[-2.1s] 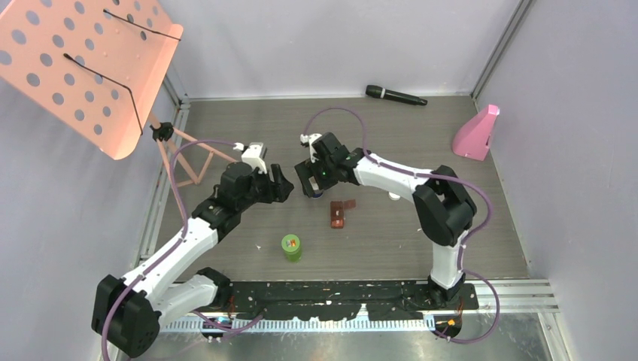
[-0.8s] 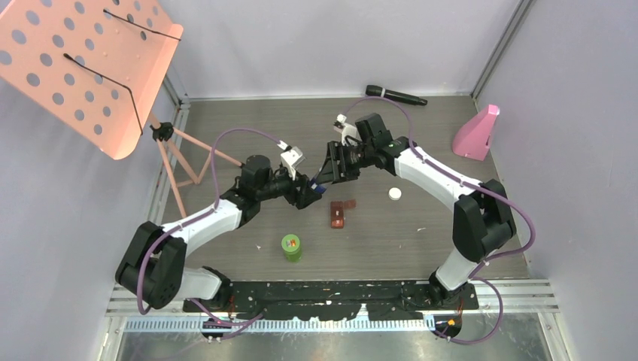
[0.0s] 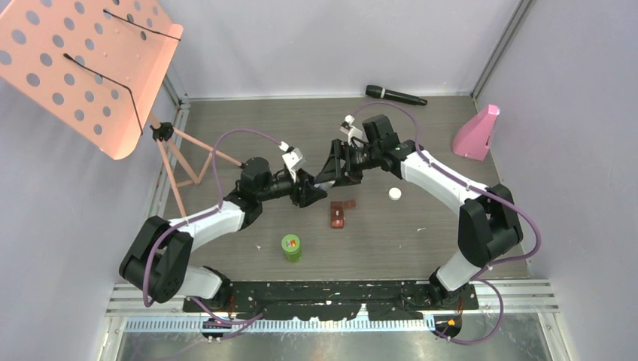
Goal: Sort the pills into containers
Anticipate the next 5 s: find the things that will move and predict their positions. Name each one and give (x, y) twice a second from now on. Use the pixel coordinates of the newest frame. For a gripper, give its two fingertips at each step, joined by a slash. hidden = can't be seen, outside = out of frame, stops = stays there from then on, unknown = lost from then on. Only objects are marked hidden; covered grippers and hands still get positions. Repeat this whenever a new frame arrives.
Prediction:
white pill bottle: (320, 184) (319, 184) (316, 183) (317, 183) (320, 188) (325, 206) stops
robot's left gripper: (319, 181)/(326, 192) (318, 181)/(324, 192) (315, 180)/(322, 191) (316, 180)/(324, 190) (317, 190)/(324, 202) (316, 207)/(323, 219) stops
robot's right gripper: (317, 180)/(330, 184) (319, 177)/(328, 181) (315, 176)/(325, 180) (316, 175)/(326, 179) (322, 179)/(339, 185) (346, 175)/(365, 181) (354, 183)/(372, 187) (356, 186)/(373, 190) (359, 193)/(372, 197) stops

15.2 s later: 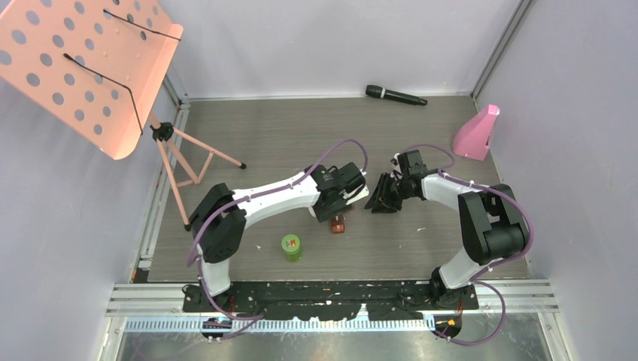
white pill bottle: (323, 208) (324, 191) (326, 156) (330, 138) (329, 148) (327, 164) (325, 176) (322, 178) (320, 180) (319, 181) (318, 185)
white bottle cap: hidden hidden hidden (395, 193) (394, 193) (383, 183) (352, 165) (337, 169) (333, 172) (329, 174) (327, 179)
robot's left gripper: (313, 201)/(320, 215) (311, 192)/(321, 205) (320, 151)/(331, 162) (330, 134)/(337, 149) (328, 149)/(335, 163) (326, 165)/(332, 179) (321, 176)/(327, 191) (320, 177)/(325, 193) (317, 175)/(323, 190) (318, 178)/(322, 193) (317, 183)/(321, 199)
robot's right gripper: (366, 206)/(372, 210) (366, 205)/(372, 209) (374, 180)/(394, 187) (386, 190)/(412, 192) (386, 194)/(404, 195) (381, 184)/(392, 185) (349, 165)/(355, 164) (337, 171)/(341, 168) (333, 176)/(338, 173) (329, 176)/(334, 172) (328, 182)/(333, 177)

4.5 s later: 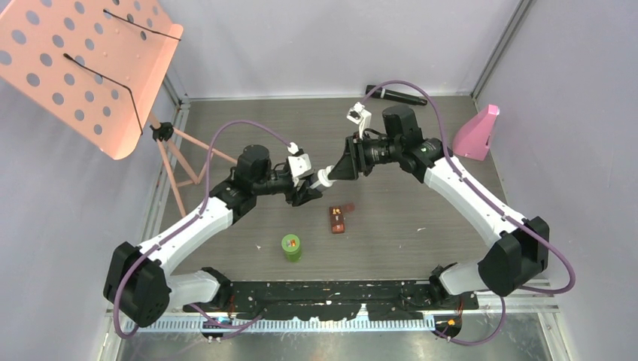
white pill bottle: (319, 182) (318, 186) (317, 189) (315, 188) (313, 178) (313, 171) (317, 167) (325, 169) (329, 175) stops
white bottle cap: (329, 175) (327, 180) (325, 185) (322, 183) (321, 171) (321, 165) (324, 161) (332, 163) (337, 171) (337, 172) (337, 166)
robot's left gripper: (318, 178)/(322, 194) (317, 184)/(321, 199) (316, 187)/(320, 202) (311, 182)/(317, 197) (308, 171)/(317, 184) (307, 169)/(317, 182) (315, 165)/(324, 177) (326, 171)/(332, 186) (330, 175)/(334, 192) (330, 175)/(334, 191) (329, 172)/(334, 187)
robot's right gripper: (329, 176)/(334, 172) (328, 183)/(333, 177) (327, 187)/(332, 181) (321, 182)/(329, 180) (317, 165)/(327, 170) (317, 161)/(326, 167) (321, 158)/(330, 157) (332, 169)/(335, 159) (341, 176)/(341, 164) (339, 177)/(341, 166) (336, 170)/(341, 162)

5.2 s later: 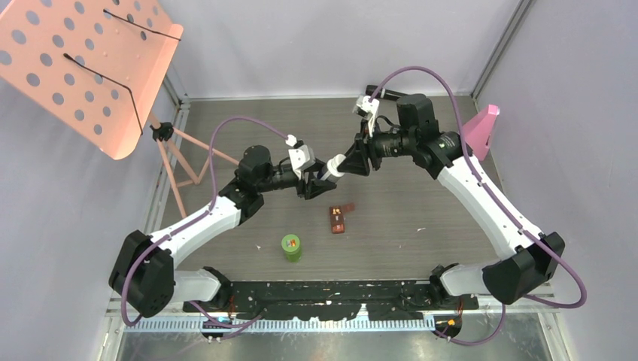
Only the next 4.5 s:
robot's left gripper: (332, 169)/(337, 185) (330, 171)/(335, 187) (330, 174)/(335, 189) (328, 167)/(334, 181) (329, 155)/(337, 170) (332, 165)/(337, 180) (334, 176)/(337, 192) (334, 175)/(337, 192) (331, 170)/(336, 185) (329, 167)/(336, 182)
robot's right gripper: (338, 168)/(342, 159) (338, 171)/(342, 163) (335, 172)/(340, 165) (333, 162)/(342, 159) (328, 156)/(350, 152) (338, 161)/(348, 136) (342, 180)/(344, 155) (339, 179)/(340, 162) (331, 170)/(336, 160) (320, 168)/(338, 157)

